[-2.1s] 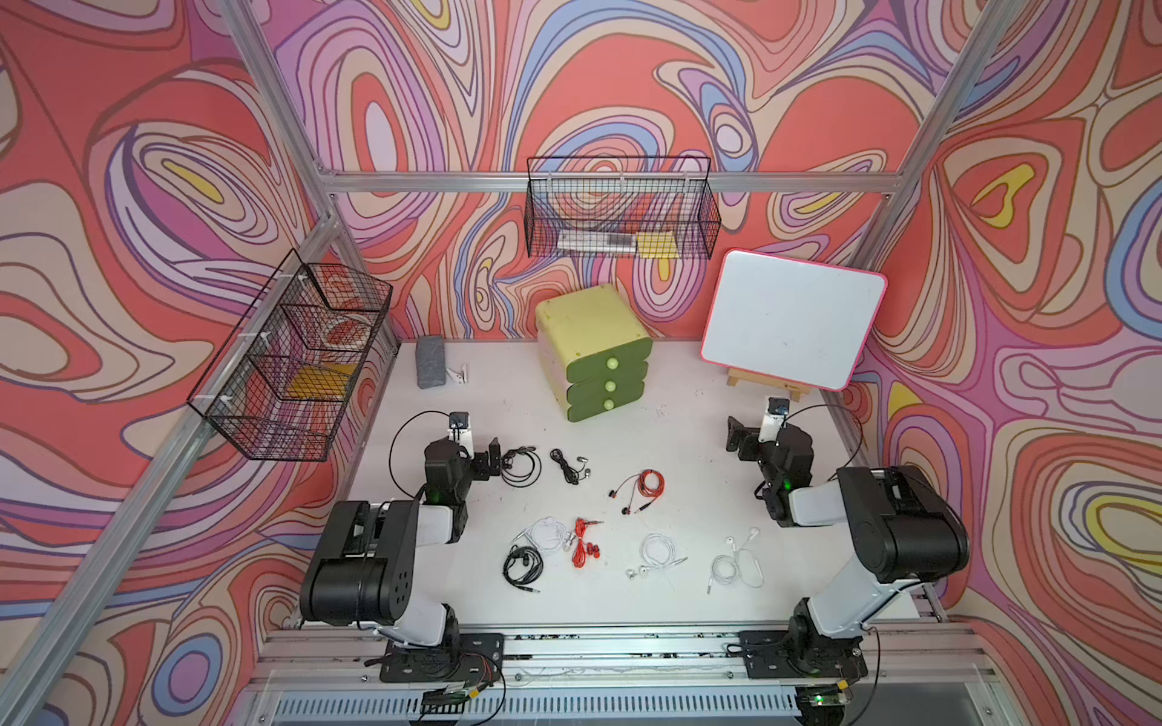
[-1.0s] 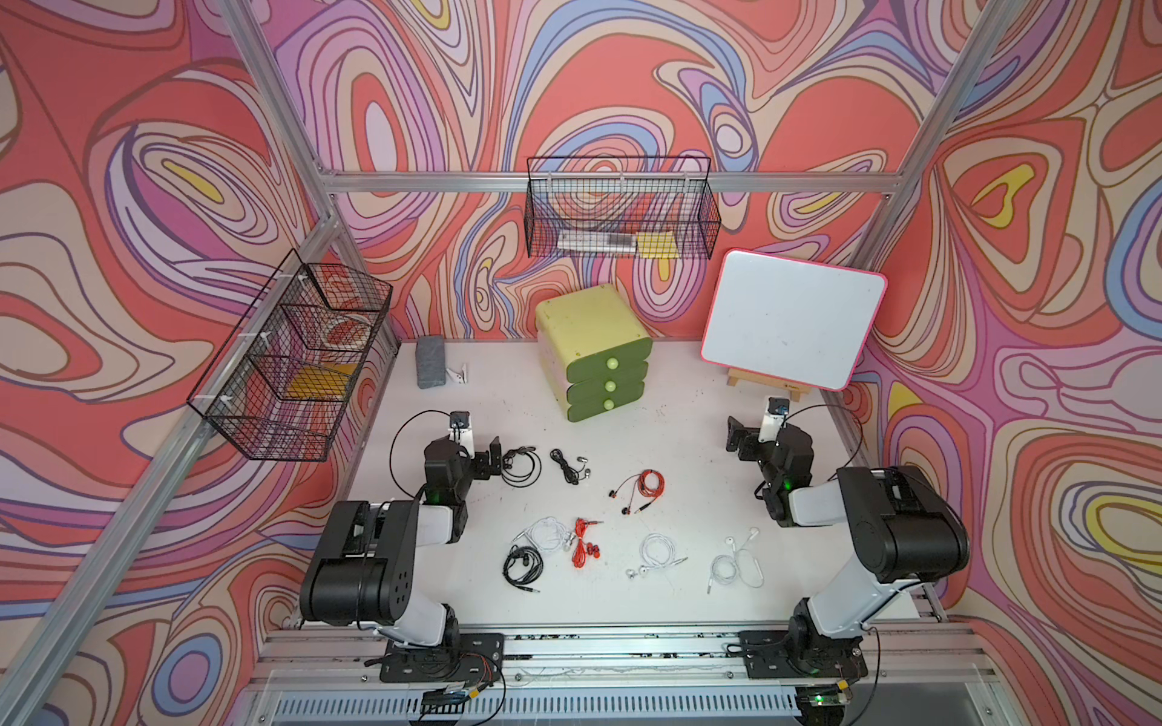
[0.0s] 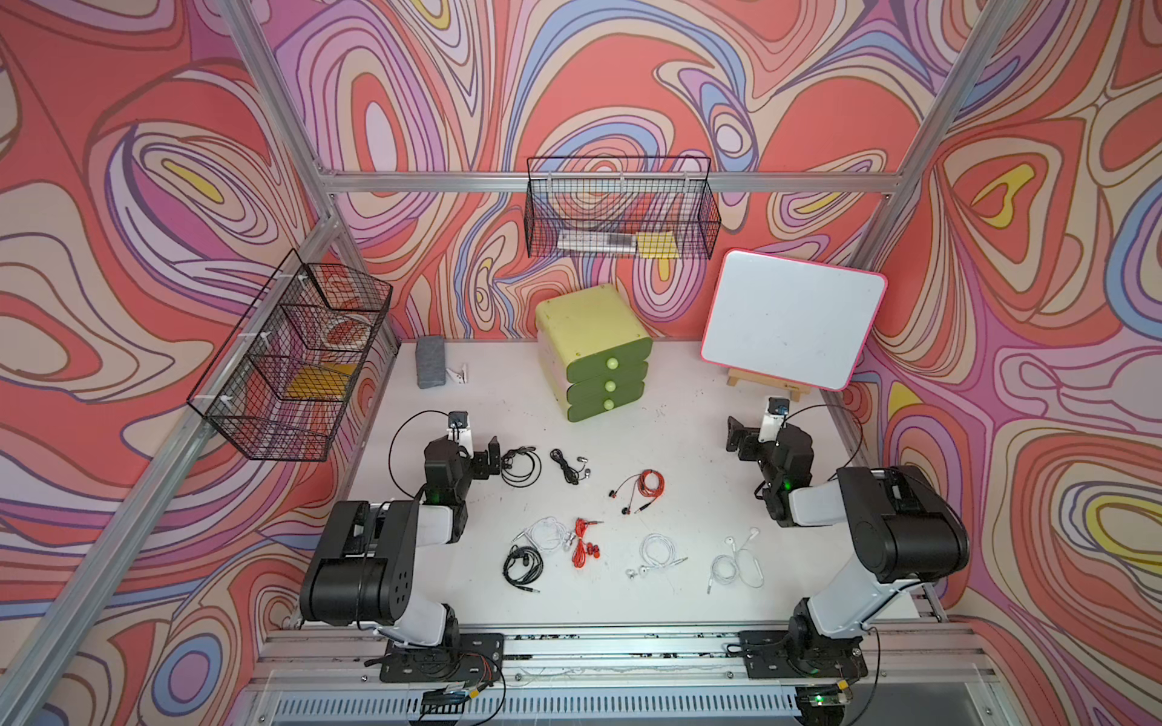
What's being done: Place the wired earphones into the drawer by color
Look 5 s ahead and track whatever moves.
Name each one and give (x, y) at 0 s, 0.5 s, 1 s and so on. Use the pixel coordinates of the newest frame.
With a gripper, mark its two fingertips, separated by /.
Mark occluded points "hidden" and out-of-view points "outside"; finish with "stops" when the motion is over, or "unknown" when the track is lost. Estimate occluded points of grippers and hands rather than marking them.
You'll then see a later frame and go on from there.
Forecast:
robot's left gripper: (453, 437)/(496, 439) (451, 438)/(494, 439) (423, 402)/(472, 395) (444, 421)/(487, 409) (507, 412)/(544, 408) (518, 399)/(553, 394) (524, 376)/(559, 371) (527, 374)/(561, 369) (529, 371)/(563, 366) stops
robot's right gripper: (730, 420)/(772, 422) (730, 420)/(772, 422) (742, 374)/(785, 380) (702, 390)/(733, 396) (646, 382)/(670, 384) (614, 370)/(635, 374) (607, 366)/(623, 369) stops

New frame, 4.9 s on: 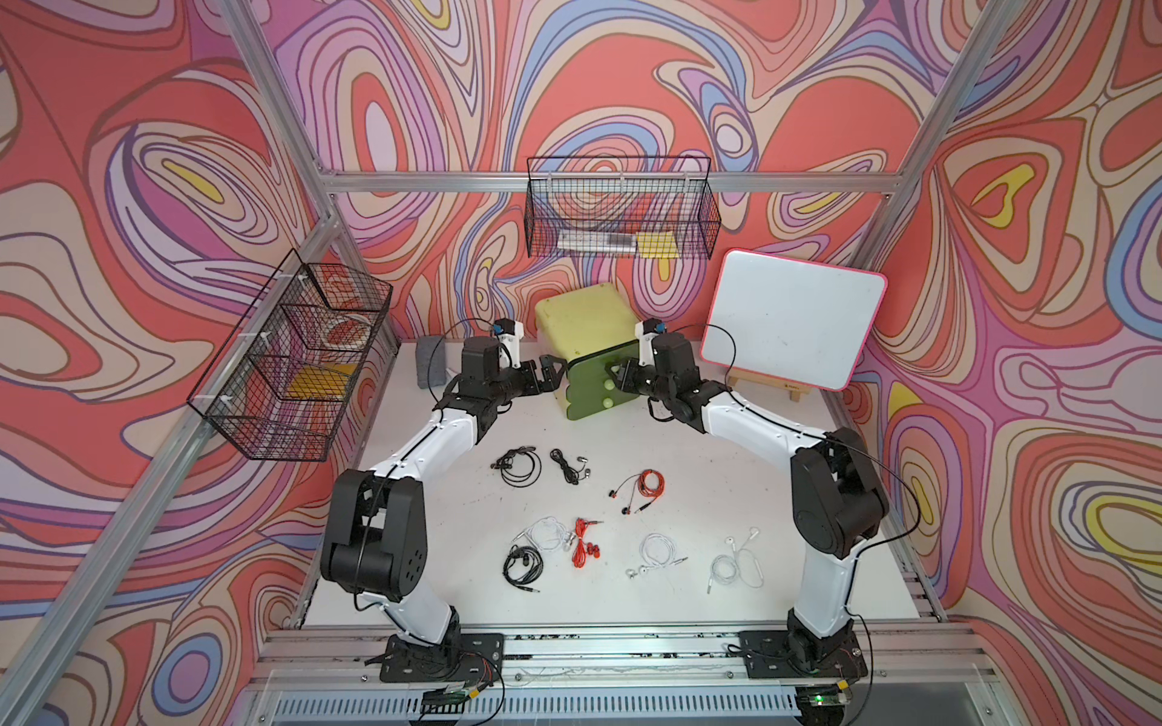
green top drawer: (603, 350) (607, 355) (610, 361) (615, 367) (618, 373) stops
robot's left gripper: (533, 368)/(567, 363) (540, 364)/(574, 359) (541, 366)/(575, 361) (540, 366)/(574, 361) (541, 366)/(575, 361) (532, 377)/(567, 372) (515, 431)/(552, 429) (513, 475)/(548, 475) stops
robot's right gripper: (608, 367)/(617, 369) (615, 374)/(624, 376) (620, 381)/(629, 382) (628, 391)/(637, 393) (631, 397)/(648, 400) (639, 409)/(666, 412) (665, 466)/(697, 469) (661, 486)/(689, 489) (652, 474)/(675, 476) stops

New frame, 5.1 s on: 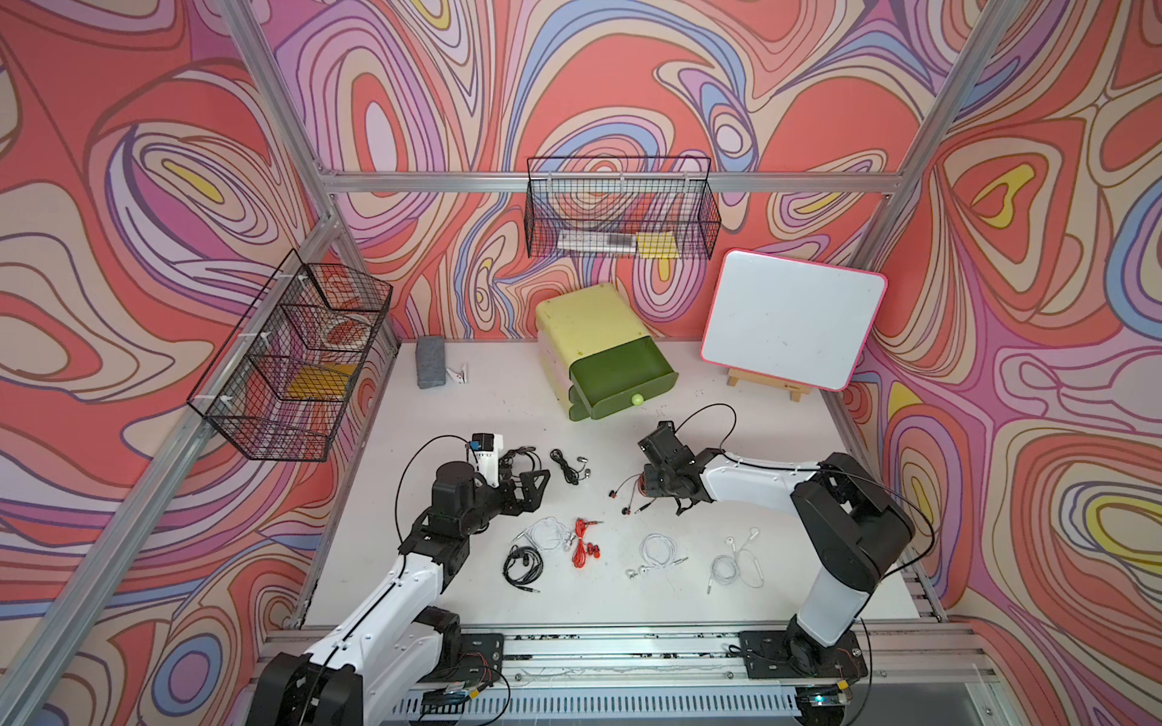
red coiled earphones: (643, 488) (648, 488) (677, 485) (683, 433) (682, 388) (649, 368) (621, 355) (616, 370) stops
robot's left gripper: (513, 472)/(548, 474) (513, 472)/(548, 474) (513, 473)/(549, 474) (514, 471)/(549, 473) (517, 470)/(551, 473) (524, 469)/(557, 474) (526, 469)/(558, 474) (529, 470)/(561, 476) (540, 471)/(576, 481) (555, 509)/(596, 523) (563, 511)/(597, 526)
robot's right gripper: (657, 480)/(665, 479) (666, 483)/(669, 483) (694, 476)/(696, 477) (703, 439)/(705, 439) (698, 375)/(700, 375) (662, 347)/(665, 346) (633, 348)/(635, 347) (618, 359)/(632, 357) (644, 370)/(675, 368) (685, 428)/(726, 423) (690, 456)/(738, 447)

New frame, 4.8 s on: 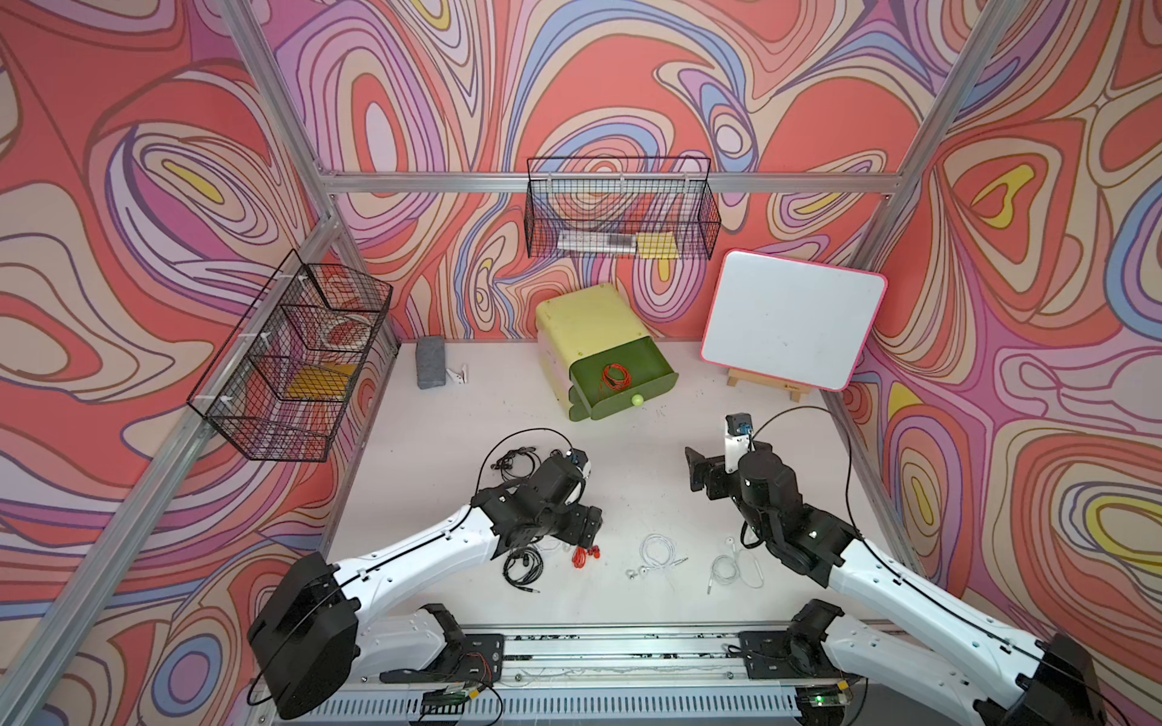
red bundled earphones: (583, 543) (583, 543) (583, 543) (585, 545) (587, 538) (593, 513) (606, 465) hidden hidden hidden (619, 379)
robot's left gripper: (562, 508)/(600, 523) (566, 518)/(594, 532) (582, 522)/(594, 528) (588, 524)/(590, 525) (591, 518)/(593, 519) (595, 489)/(597, 490) (604, 439)/(606, 440) (626, 371)/(628, 372) (638, 351)/(640, 352) (634, 348)/(635, 350) (627, 341)/(639, 356)

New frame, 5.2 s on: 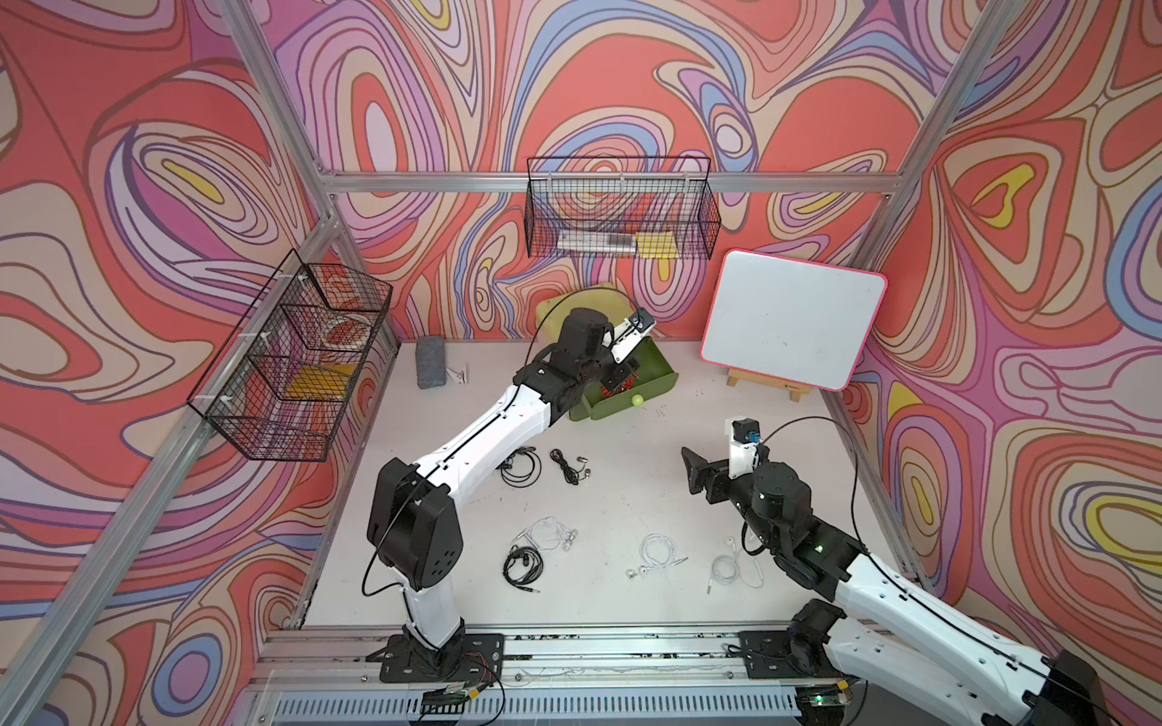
green top drawer: (621, 376) (621, 376) (621, 376) (621, 376) (619, 373) (617, 370) (613, 363) (607, 356) (604, 351) stops
red coiled earphones: (616, 378) (616, 378) (616, 378) (616, 378) (615, 375) (614, 372) (609, 366) (606, 360) (603, 356) hidden hidden
red bundled earphones: (619, 379) (619, 379) (619, 379) (619, 379) (618, 377) (617, 374) (613, 367) (609, 362) (606, 356) hidden hidden
robot's left gripper: (620, 333)/(640, 356) (564, 377)/(609, 401) (525, 458)/(569, 477) stops
robot's right gripper: (684, 450)/(729, 440) (650, 431)/(686, 423) (631, 419)/(658, 413) (634, 414)/(652, 411) (631, 403)/(646, 400) (628, 394)/(642, 391) (623, 384)/(637, 382) (616, 373)/(630, 371) (611, 369)/(626, 367) stops

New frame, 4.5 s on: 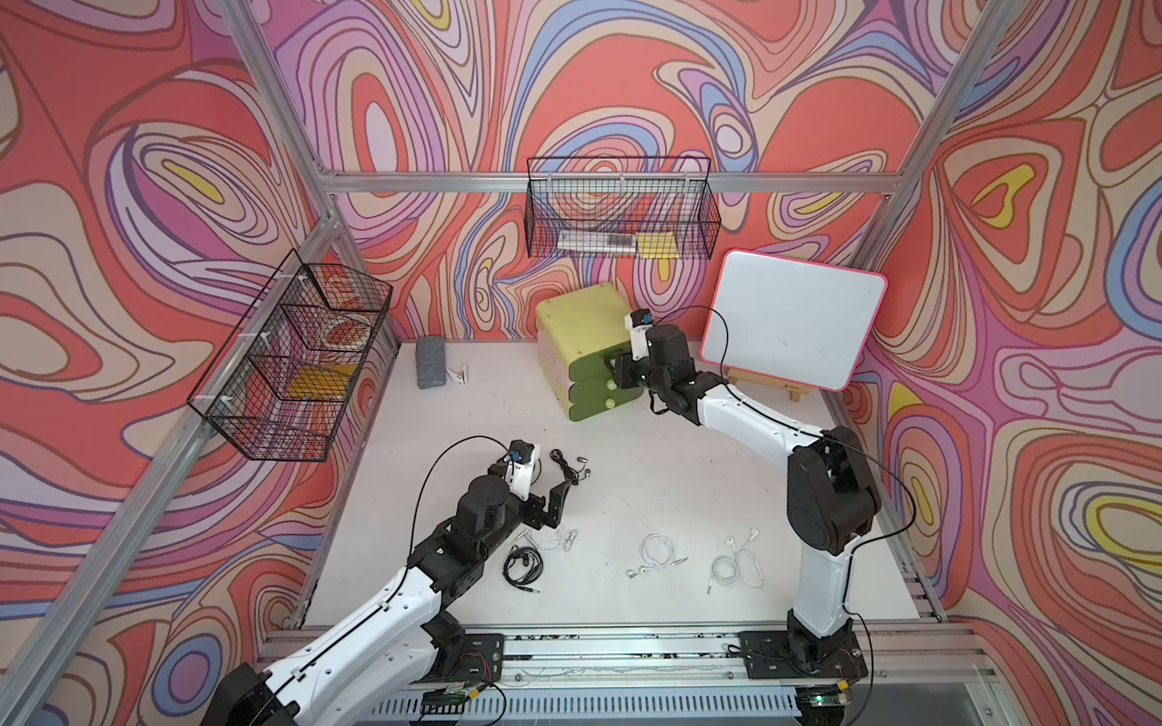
green middle drawer: (599, 370) (599, 370) (599, 370) (599, 370) (599, 370) (599, 370) (599, 370) (600, 371) (604, 376) (609, 383) (616, 393)
robot's right gripper: (607, 359)/(621, 357) (606, 362)/(623, 360) (613, 387)/(634, 386) (608, 391)/(627, 393) (605, 384)/(621, 386) (605, 384)/(618, 386) (606, 382)/(615, 383) (606, 383)/(615, 384) (609, 386)/(618, 387) (619, 398)/(627, 399) (633, 412)/(642, 413)

